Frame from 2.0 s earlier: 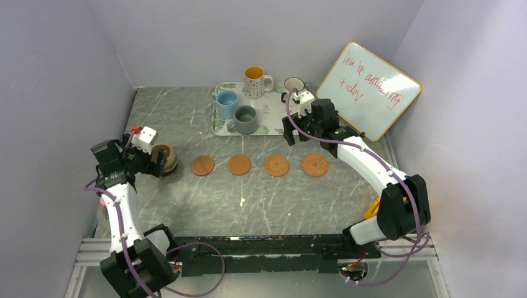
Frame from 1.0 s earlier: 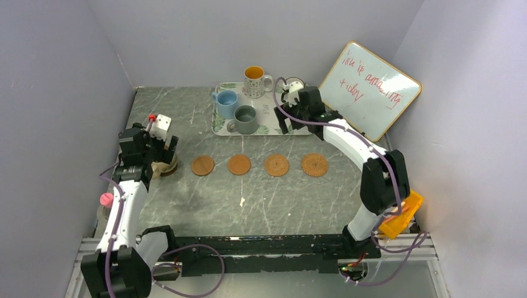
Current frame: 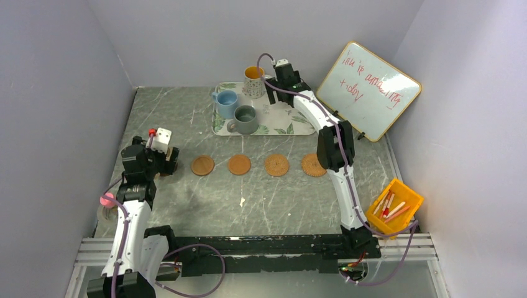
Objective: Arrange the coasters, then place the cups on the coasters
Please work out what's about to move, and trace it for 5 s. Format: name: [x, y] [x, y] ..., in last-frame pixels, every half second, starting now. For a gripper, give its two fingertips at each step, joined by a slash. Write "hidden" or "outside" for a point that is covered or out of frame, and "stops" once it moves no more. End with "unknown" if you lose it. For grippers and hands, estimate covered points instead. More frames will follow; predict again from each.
robot's right gripper: [275, 98]/[295, 93] [285, 94]/[306, 92] [281, 91]/[301, 92] [284, 94]/[304, 95] [289, 103]/[303, 103] [290, 102]/[305, 102] [290, 84]/[305, 84] [288, 94]/[307, 93] [291, 93]/[305, 93] [296, 94]/[300, 94] [295, 95]/[298, 95]

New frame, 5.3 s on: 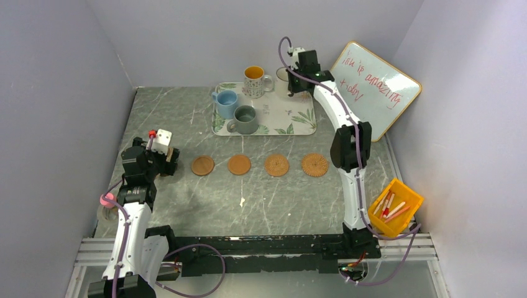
white mug with black rim: [286, 82] [254, 101] [218, 138] [208, 141] [201, 150] [199, 155] stops
robot's right gripper: [290, 88]/[292, 88] [265, 94]/[266, 93] [230, 140]/[230, 138] [219, 145]/[220, 143] [212, 153]/[213, 151] [211, 157]/[211, 155] [209, 157]/[210, 155] [210, 158]/[211, 156] stops

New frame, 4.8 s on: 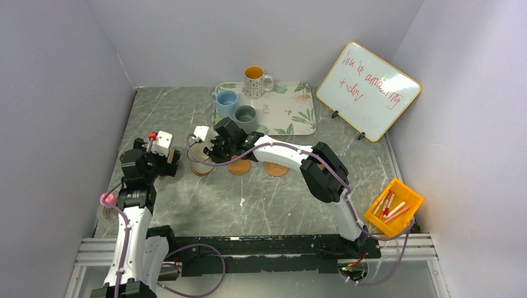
robot's right gripper: [213, 161]/[214, 157] [213, 161]/[214, 158] [213, 161]/[214, 158] [212, 161]/[213, 158] [211, 162]/[212, 158] [211, 166]/[214, 156] [212, 167]/[219, 146] [234, 102]/[250, 84] [261, 82]/[279, 72] [243, 99]/[259, 88] [251, 115]/[266, 104]

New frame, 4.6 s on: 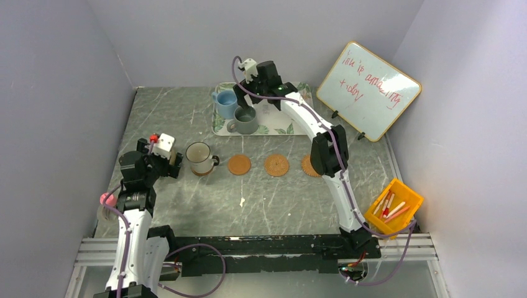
grey-green mug: [245, 120] [249, 120] [270, 112] [286, 106] [290, 104] stops
light blue mug: [226, 104] [226, 104] [227, 104] [227, 104] [227, 104] [227, 104] [227, 104] [227, 104] [237, 101] [250, 104] [264, 102]
robot's right gripper: [239, 103]/[255, 91] [255, 112]/[271, 100] [277, 105]/[294, 94] [300, 89]/[320, 80] [261, 81]/[280, 68] [227, 94]/[244, 80] [234, 96]/[251, 84] [235, 96]/[253, 86] [247, 92]/[266, 83] [260, 96]/[278, 87] [281, 93]/[300, 85]

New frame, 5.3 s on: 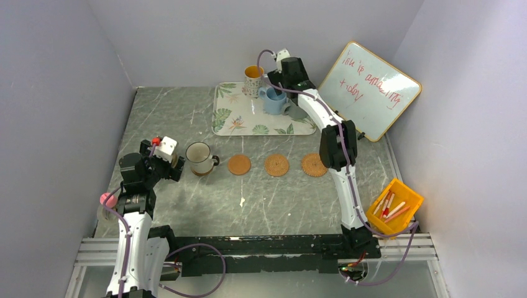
patterned mug with orange interior: [256, 82] [256, 82] [256, 82] [256, 82] [256, 82] [254, 84] [248, 89] [243, 87] [236, 96] [234, 100] [234, 102]
robot's right gripper: [280, 87]/[299, 78] [254, 78]/[272, 66] [241, 90]/[257, 77] [242, 92]/[255, 77] [245, 94]/[253, 80] [246, 91]/[248, 87] [249, 104]/[251, 99] [249, 97]/[249, 96] [235, 102]/[235, 102] [238, 103]/[238, 103] [241, 103]/[241, 103]

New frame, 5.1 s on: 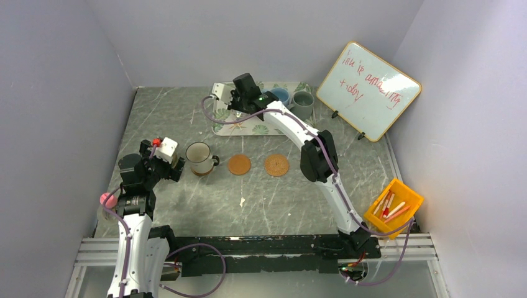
robot's right gripper: [241, 103]/[241, 103] [235, 93]/[236, 93] [238, 91]/[245, 76] [245, 89]/[258, 76] [248, 85]/[263, 75] [249, 96]/[262, 84] [246, 107]/[257, 94] [241, 98]/[253, 85] [236, 107]/[248, 95] [234, 112]/[244, 101] [234, 115]/[241, 107]

